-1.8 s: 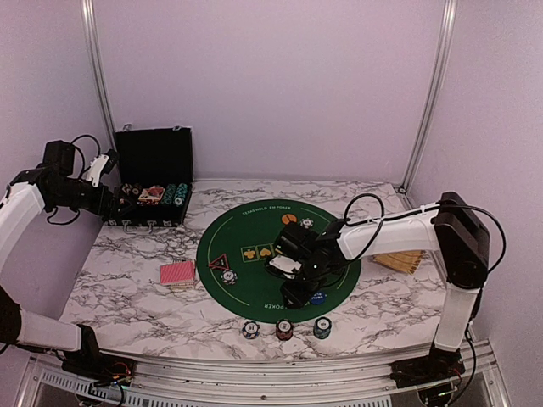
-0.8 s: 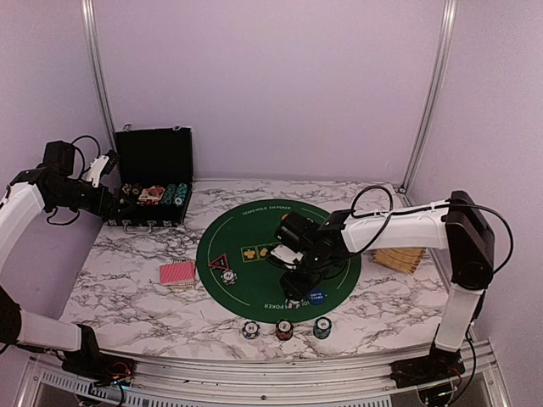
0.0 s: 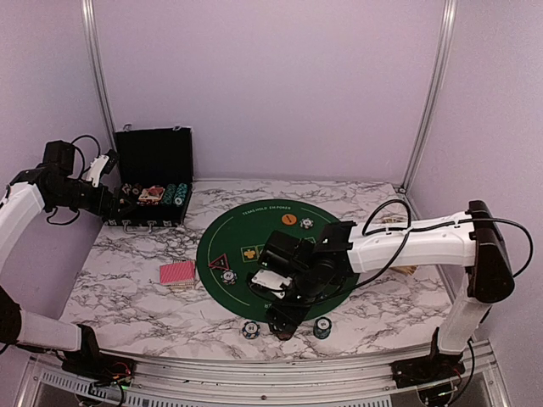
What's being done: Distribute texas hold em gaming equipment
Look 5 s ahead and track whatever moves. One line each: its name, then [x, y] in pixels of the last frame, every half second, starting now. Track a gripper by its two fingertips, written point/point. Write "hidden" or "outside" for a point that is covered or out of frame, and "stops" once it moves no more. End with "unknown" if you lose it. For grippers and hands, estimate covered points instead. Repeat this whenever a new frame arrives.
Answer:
red and black poker chips: [284, 326] hidden hidden hidden hidden hidden hidden hidden hidden [232, 293] [232, 293]
robot's right gripper: [273, 332]/[289, 309] [274, 336]/[289, 314] [277, 336]/[290, 317] [279, 332]/[287, 320] [280, 332]/[288, 320] [275, 325]/[283, 313] [232, 302]/[241, 292] [225, 300]/[234, 291] [225, 296]/[234, 287] [226, 296]/[238, 285] [246, 290]/[261, 276]

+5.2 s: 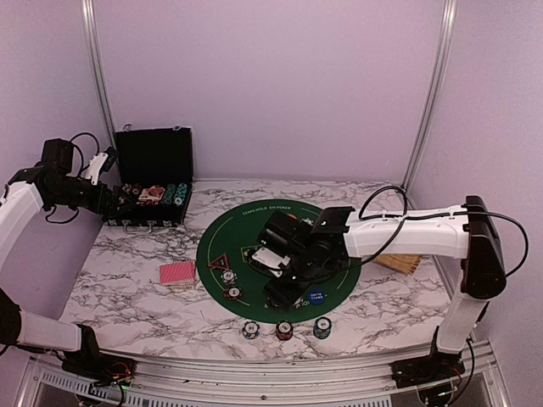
robot's right gripper: [269, 308]/[285, 291] [279, 335]/[296, 313] [278, 339]/[293, 319] [276, 336]/[288, 320] [275, 336]/[286, 321] [276, 336]/[286, 323] [277, 336]/[287, 322] [278, 335]/[286, 324] [274, 331]/[283, 320] [280, 283]/[290, 275] [309, 226]/[320, 223]

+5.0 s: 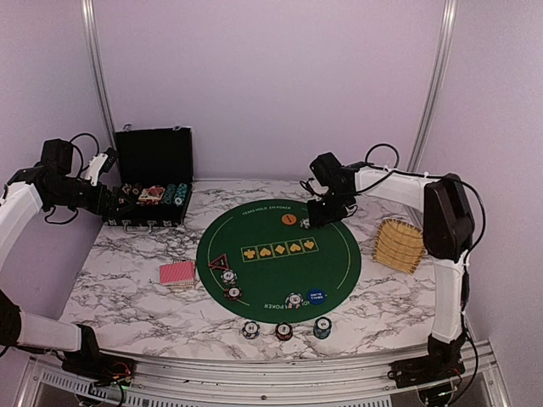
robot's right gripper: [311, 224]/[322, 221] [317, 230]/[328, 227] [319, 228]/[329, 226] [319, 223]/[333, 221] [278, 259]/[300, 244] [273, 336]/[292, 313] [274, 341]/[292, 319] [276, 339]/[291, 320] [277, 337]/[290, 320] [278, 336]/[289, 322] [279, 336]/[287, 325]

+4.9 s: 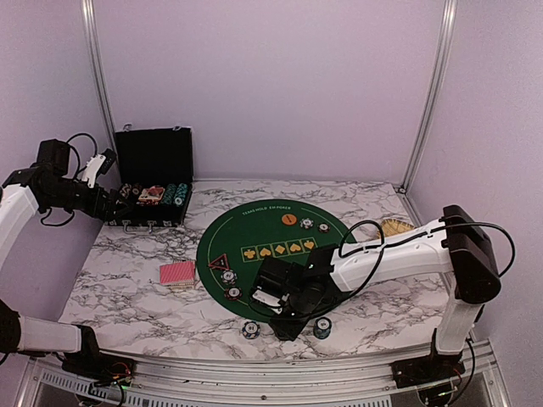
robot's right gripper: [279, 336]/[287, 325] [277, 328]/[286, 317] [304, 289]/[315, 281] [334, 289]/[345, 284] [330, 290]/[341, 285] [328, 291]/[345, 283] [305, 296]/[328, 278] [304, 328]/[326, 304] [310, 333]/[329, 312] [312, 329]/[326, 314] [315, 327]/[325, 316]

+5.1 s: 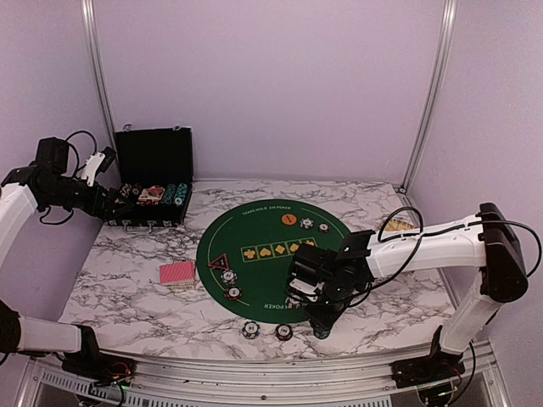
robot's right gripper: [314, 326]/[324, 315] [305, 318]/[315, 307] [254, 298]/[264, 289] [241, 284]/[251, 276] [239, 287]/[251, 278] [239, 286]/[252, 277] [244, 275]/[255, 269] [243, 284]/[254, 278] [242, 286]/[253, 280] [241, 288]/[252, 282] [248, 281]/[265, 272]

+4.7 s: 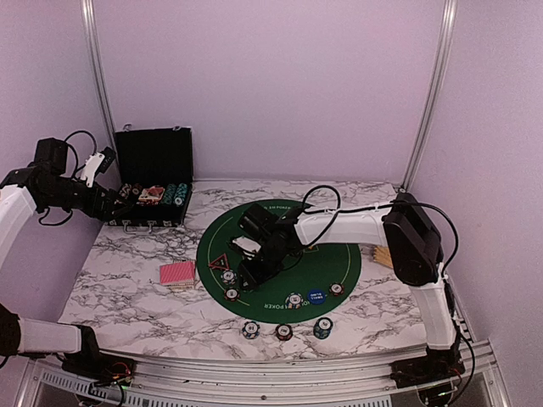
robot's right gripper: [242, 288]/[253, 282] [263, 279]/[283, 268] [315, 317]/[339, 298] [311, 330]/[333, 311] [310, 333]/[327, 317] [312, 332]/[326, 319] [315, 332]/[327, 322] [315, 329]/[326, 320] [308, 282]/[319, 274] [291, 225]/[302, 221] [287, 235]/[297, 230]

